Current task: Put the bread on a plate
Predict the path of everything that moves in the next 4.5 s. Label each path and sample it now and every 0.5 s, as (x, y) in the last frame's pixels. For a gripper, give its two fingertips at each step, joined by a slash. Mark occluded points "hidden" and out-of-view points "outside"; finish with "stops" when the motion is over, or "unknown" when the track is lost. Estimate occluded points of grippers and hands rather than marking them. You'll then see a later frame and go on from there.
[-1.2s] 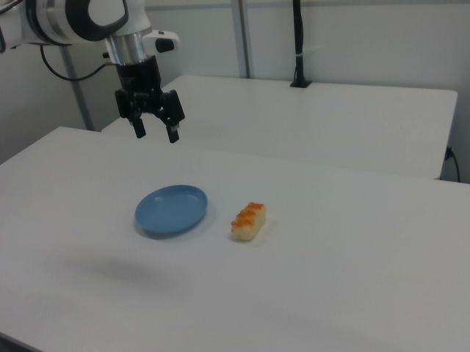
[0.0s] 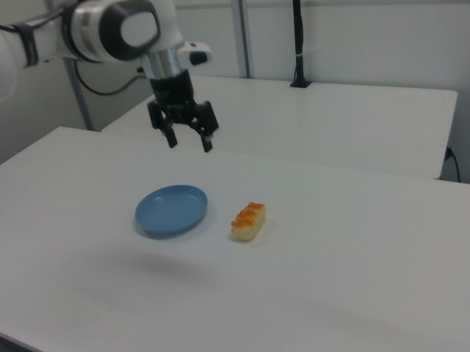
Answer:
bread with orange topping: (248, 221) (248, 221) (248, 221) (249, 221) (247, 216) (232, 208) (196, 201) (172, 198) (170, 201) (167, 204)
gripper: (209, 150)/(177, 147) (243, 186)/(213, 181) (264, 217)/(234, 210) (268, 229)/(240, 223) (262, 228)/(243, 223) (245, 207)/(232, 204) (198, 201)/(186, 199) (178, 207)/(166, 204) (183, 202)/(161, 197) (177, 170)/(151, 166)

